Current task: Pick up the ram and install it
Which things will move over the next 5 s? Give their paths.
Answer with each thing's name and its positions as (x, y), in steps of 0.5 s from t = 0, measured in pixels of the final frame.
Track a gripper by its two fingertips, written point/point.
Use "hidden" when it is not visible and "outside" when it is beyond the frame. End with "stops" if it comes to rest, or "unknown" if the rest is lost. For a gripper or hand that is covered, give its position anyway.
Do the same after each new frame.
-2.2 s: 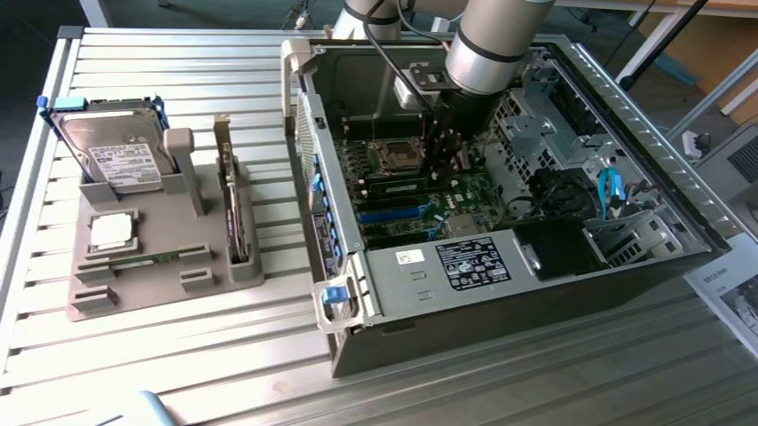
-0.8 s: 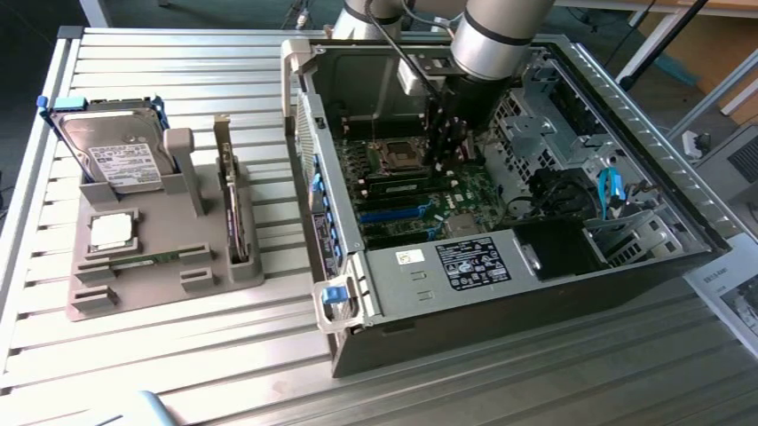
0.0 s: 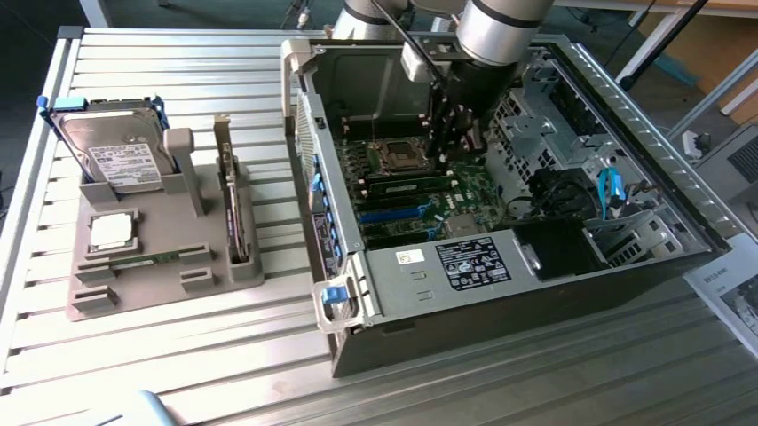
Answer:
black robot gripper: (436, 167)/(430, 155) (439, 161)/(432, 149) (441, 156)/(435, 143) (444, 150)/(437, 137) (447, 144)/(440, 131) (450, 135)/(443, 122) (453, 130)/(446, 117) (455, 128)/(448, 115) stops

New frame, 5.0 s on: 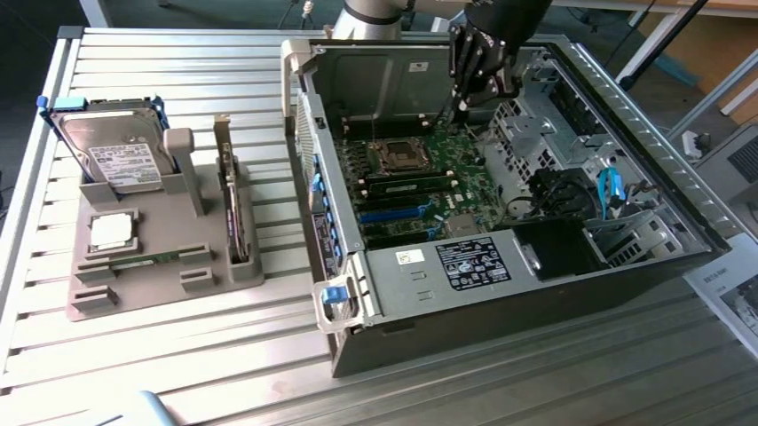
black robot gripper: (454, 123)/(451, 120) (455, 123)/(453, 120) (457, 123)/(454, 120) (460, 123)/(458, 120) (464, 124)/(462, 120) (468, 124)/(466, 120) (473, 124)/(470, 121) (470, 129)/(468, 125) (467, 133)/(465, 130) (465, 138)/(462, 134) (462, 143)/(460, 139)

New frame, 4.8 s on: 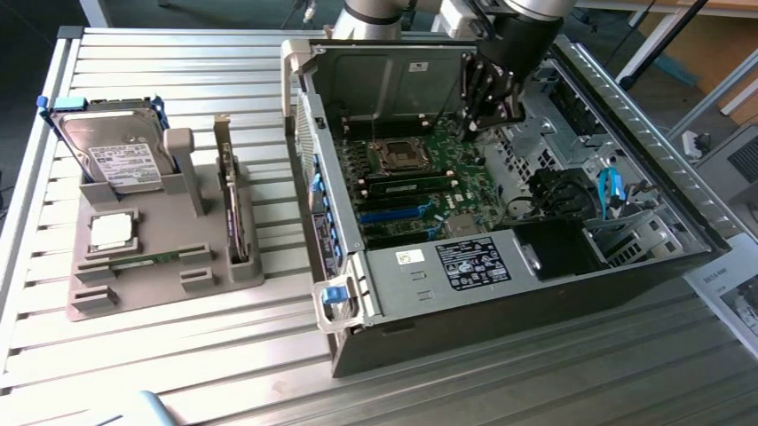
black robot gripper: (463, 141)/(461, 137) (461, 146)/(458, 142) (458, 151)/(456, 147) (456, 156)/(454, 153) (454, 160)/(452, 157) (452, 165)/(449, 161) (450, 169)/(447, 165) (448, 173)/(446, 169) stops

